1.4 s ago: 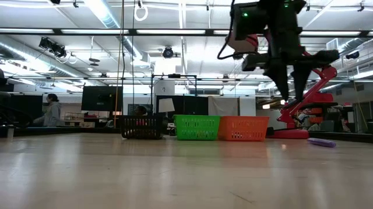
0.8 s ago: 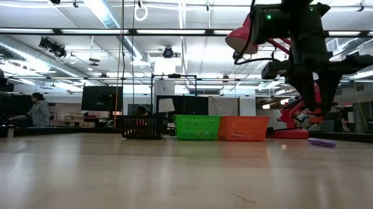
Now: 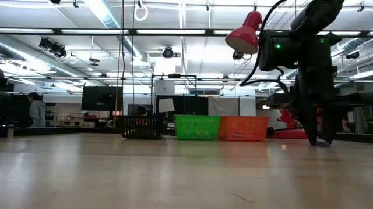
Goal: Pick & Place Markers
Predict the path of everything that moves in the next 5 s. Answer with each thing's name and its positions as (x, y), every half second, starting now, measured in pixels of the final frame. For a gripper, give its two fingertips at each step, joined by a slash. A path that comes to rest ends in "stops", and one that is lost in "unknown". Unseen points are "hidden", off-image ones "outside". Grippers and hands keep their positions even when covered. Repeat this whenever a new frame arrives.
purple marker: (322, 142) (312, 127) (302, 111) (280, 93) (263, 92) (248, 100) (241, 106) hidden hidden hidden hidden
robot's right gripper: (315, 146)/(328, 147) (320, 148)/(324, 148) (307, 121)/(309, 121) (276, 92)/(277, 92) (262, 92)/(264, 92) (245, 102)/(246, 102) (239, 108)/(240, 108) (234, 118)/(235, 118) (235, 130)/(237, 129) (228, 124)/(241, 123) (212, 92)/(223, 94)

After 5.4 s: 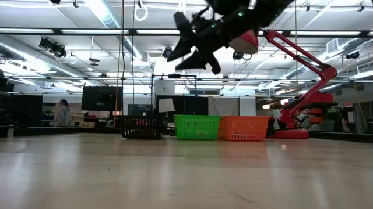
robot's left gripper: outside outside outside outside outside outside outside outside (85, 11)/(81, 0) (101, 31)/(98, 22) (104, 51)/(102, 45)
robot's right gripper: (168, 62)/(175, 69) (221, 55)/(226, 59) (257, 65)/(259, 71) (272, 81)/(273, 86) (281, 69)/(281, 74) (283, 59)/(283, 65) stops

